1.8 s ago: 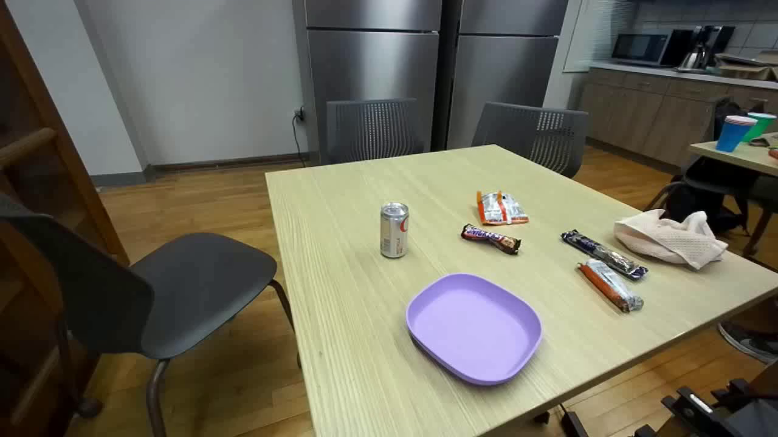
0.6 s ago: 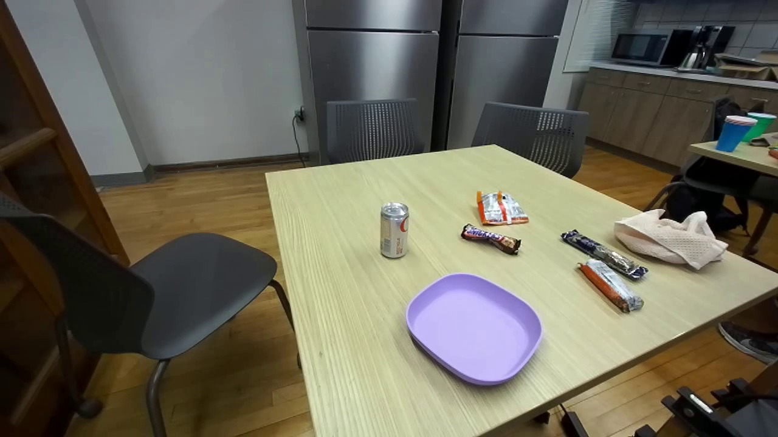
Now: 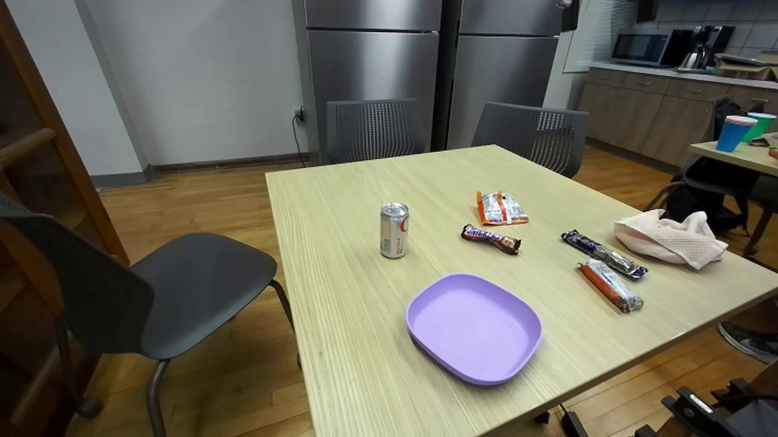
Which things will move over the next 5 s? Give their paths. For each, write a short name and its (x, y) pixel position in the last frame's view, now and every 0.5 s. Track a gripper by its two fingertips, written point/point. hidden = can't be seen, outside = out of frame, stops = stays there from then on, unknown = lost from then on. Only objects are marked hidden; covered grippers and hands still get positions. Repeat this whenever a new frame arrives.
gripper: (640, 22)/(573, 30) (621, 51)/(560, 60) (610, 73)/(556, 82) (603, 104)/(552, 114) (603, 127)/(555, 139) (605, 139)/(558, 153) (606, 141)/(559, 154) (606, 141)/(559, 154) (602, 144)/(555, 158) (579, 156)/(534, 170) (564, 162)/(522, 176)

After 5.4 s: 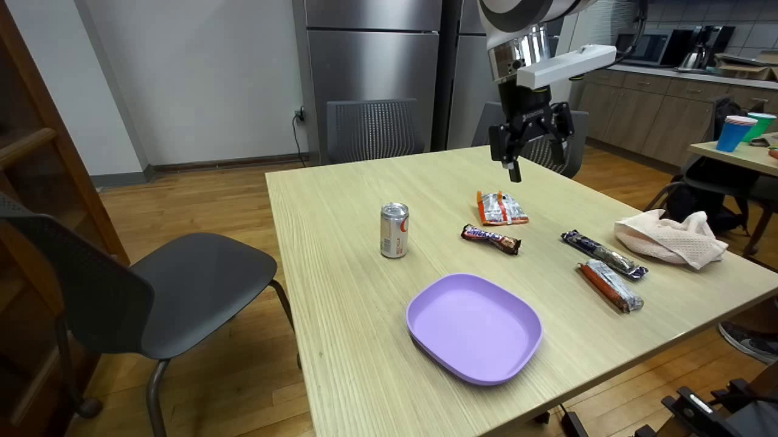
gripper: (556, 164)/(519, 181) (541, 171)/(509, 188) (529, 178)/(503, 195) (512, 188)/(491, 205) (500, 198)/(483, 216) (501, 204)/(486, 223) (501, 210)/(488, 229) (502, 219)/(489, 238) (501, 222)/(490, 242) stops

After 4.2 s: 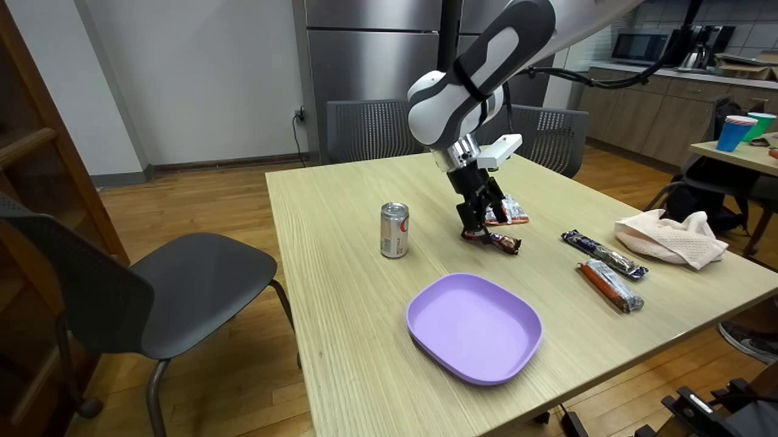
brown Snickers candy bar: (491, 239) (491, 239) (491, 239) (493, 238) (492, 236) (482, 230) (475, 231) (475, 240) (479, 252) (471, 265) (469, 284)
gripper: (502, 223)/(490, 243) (502, 224)/(490, 244) (502, 228)/(493, 243) (501, 234)/(499, 237) (500, 234)/(498, 237) (488, 226)/(487, 229) (479, 225)/(477, 228) (481, 235)/(479, 239) (487, 247)/(485, 251) (479, 259)/(476, 263) (474, 277)/(471, 281)

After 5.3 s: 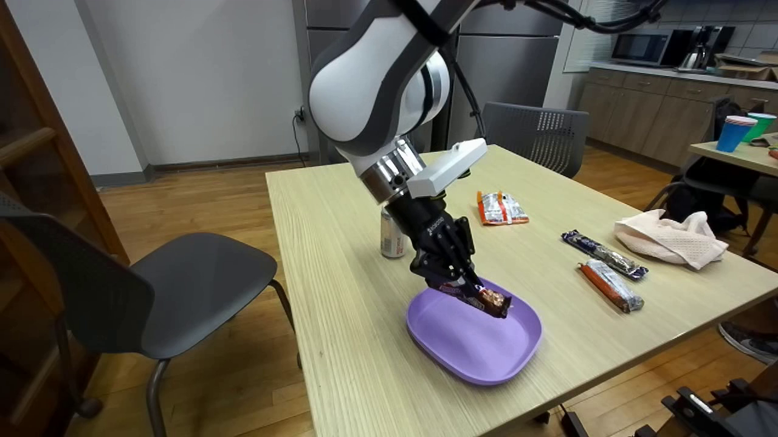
brown Snickers candy bar: (469, 296) (472, 311) (474, 326) (475, 339) (475, 350) (475, 354) (474, 352) stops
gripper: (476, 289)/(474, 294) (478, 307)/(475, 312) (480, 316)/(476, 322) (483, 330)/(480, 335) (482, 342)/(479, 348) (483, 345)/(480, 352) (489, 331)/(477, 355) (489, 311)/(463, 356) (496, 292)/(469, 331) (509, 272)/(475, 302) (519, 259)/(478, 282)

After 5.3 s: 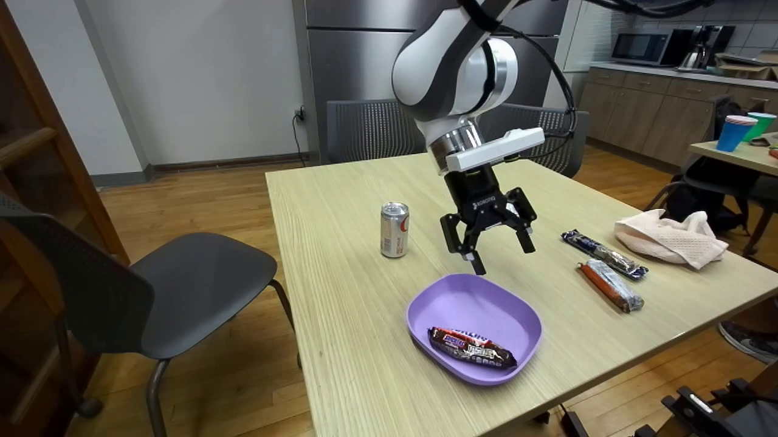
gripper: (528, 253)/(485, 274) (551, 240)/(507, 257) (578, 235)/(533, 248) (594, 231)/(549, 244) (597, 231)/(552, 243) (594, 234)/(550, 246) (589, 239)/(546, 248) (602, 253)/(559, 261) (613, 262)/(570, 268) (624, 272)/(581, 277) (630, 279)/(590, 283)

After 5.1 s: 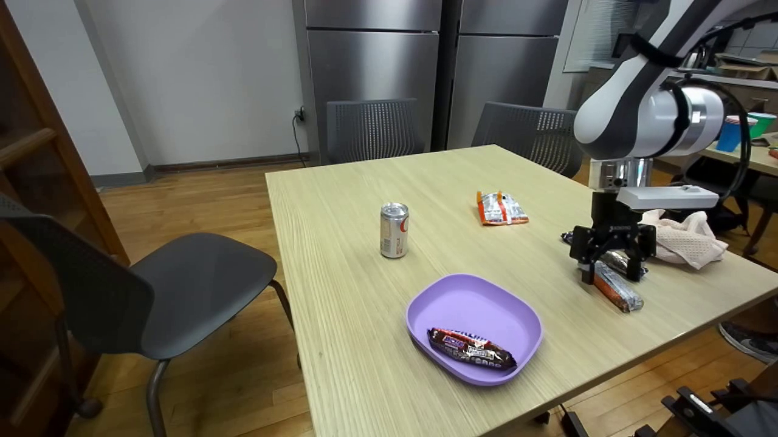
orange and silver snack bar: (610, 285) (610, 286) (609, 286) (604, 278) (591, 273) (568, 274) (541, 282) (518, 286) (494, 294) (484, 307) (480, 320)
gripper: (631, 280)/(591, 284) (623, 288)/(601, 291) (623, 289)/(606, 291) (618, 280)/(602, 283) (605, 273)/(591, 279) (581, 273)/(568, 282) (555, 280)/(542, 292) (531, 280)/(518, 293) (507, 289)/(494, 303) (496, 300)/(483, 314) (493, 313)/(480, 328)

